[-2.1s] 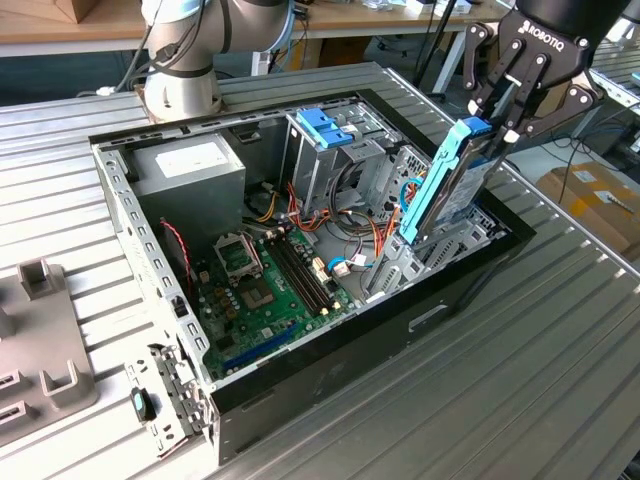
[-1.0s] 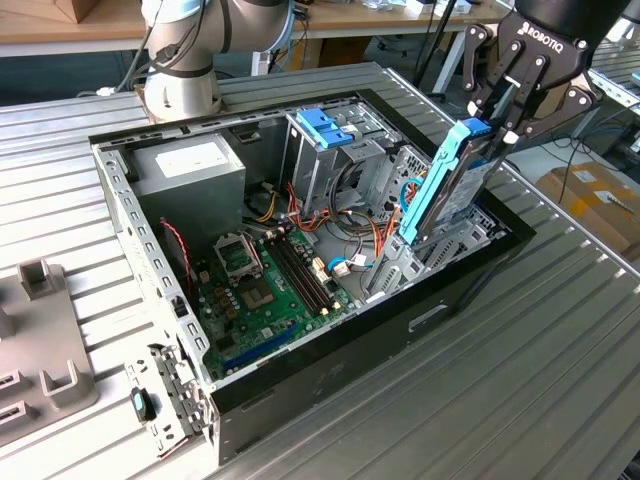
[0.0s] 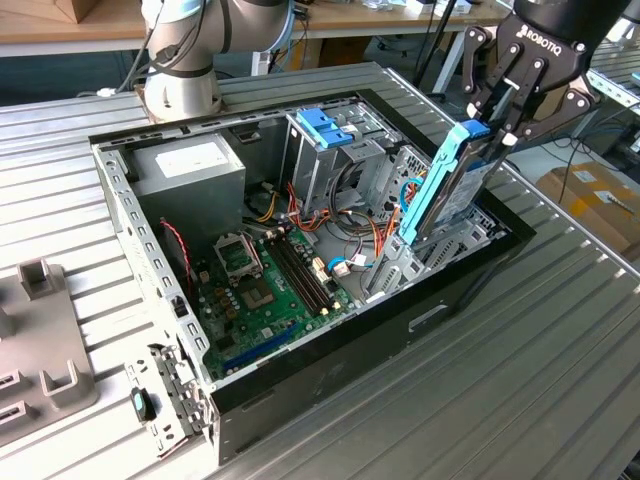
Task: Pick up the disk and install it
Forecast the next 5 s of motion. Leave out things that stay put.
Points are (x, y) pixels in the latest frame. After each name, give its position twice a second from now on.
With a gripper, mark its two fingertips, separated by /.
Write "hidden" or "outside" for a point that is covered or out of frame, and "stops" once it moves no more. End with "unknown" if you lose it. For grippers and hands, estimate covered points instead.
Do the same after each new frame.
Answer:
hard disk in blue caddy: (453, 180) (453, 180) (451, 183) (448, 187) (446, 191) (444, 195) (441, 199) (438, 206) (433, 213) (429, 219) (426, 225)
gripper: (474, 140)/(492, 154) (474, 140)/(492, 154) (473, 142)/(491, 157) (470, 148)/(487, 162) (465, 156)/(482, 170) (460, 163)/(477, 177) (460, 164)/(476, 178) (456, 171)/(472, 185) (452, 178)/(468, 192) (448, 186)/(463, 200) (443, 193)/(458, 207)

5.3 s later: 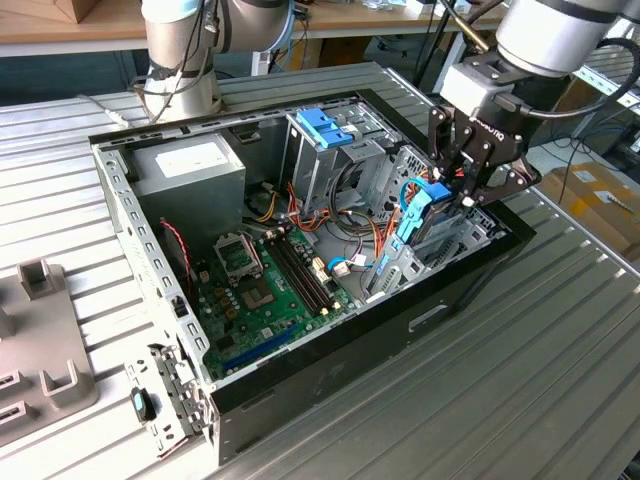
hard disk in blue caddy: (424, 228) (421, 233) (417, 240) (413, 247) (410, 253) stops

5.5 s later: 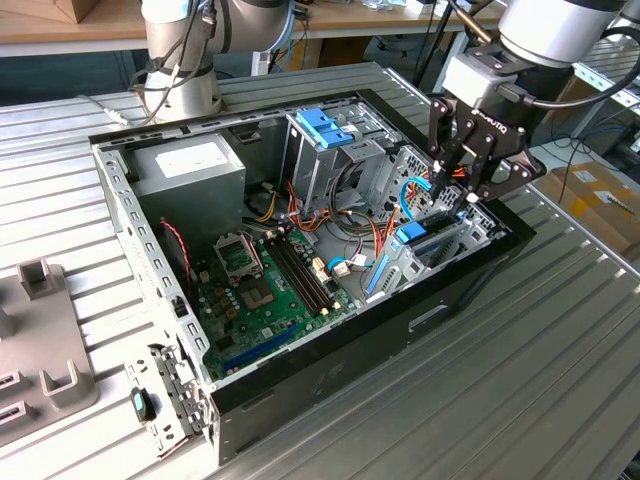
gripper: (441, 188)/(461, 206) (437, 185)/(457, 203) (433, 181)/(452, 199) (433, 181)/(452, 198) (433, 181)/(452, 198) (431, 179)/(450, 196) (430, 175)/(449, 192) (433, 175)/(452, 192) (435, 179)/(454, 196) stops

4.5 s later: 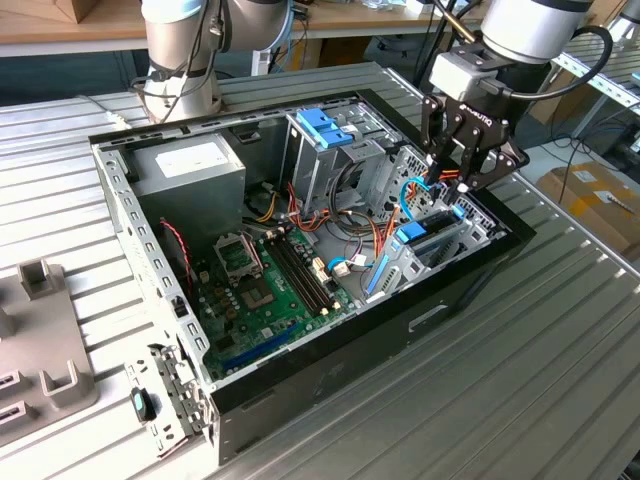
black SATA connector with blue cable: (435, 190) (435, 191) (436, 191) (436, 192) (435, 192) (434, 191) (434, 191) (434, 193) (435, 199) (436, 204) (437, 205)
gripper: (434, 181)/(453, 197) (434, 182)/(453, 198) (434, 182)/(453, 198) (435, 183)/(452, 198) (441, 189)/(445, 192) (441, 189)/(445, 192) (438, 186)/(441, 189) (438, 187)/(441, 190) (440, 192)/(443, 196) (440, 199)/(443, 202) (440, 200)/(443, 203)

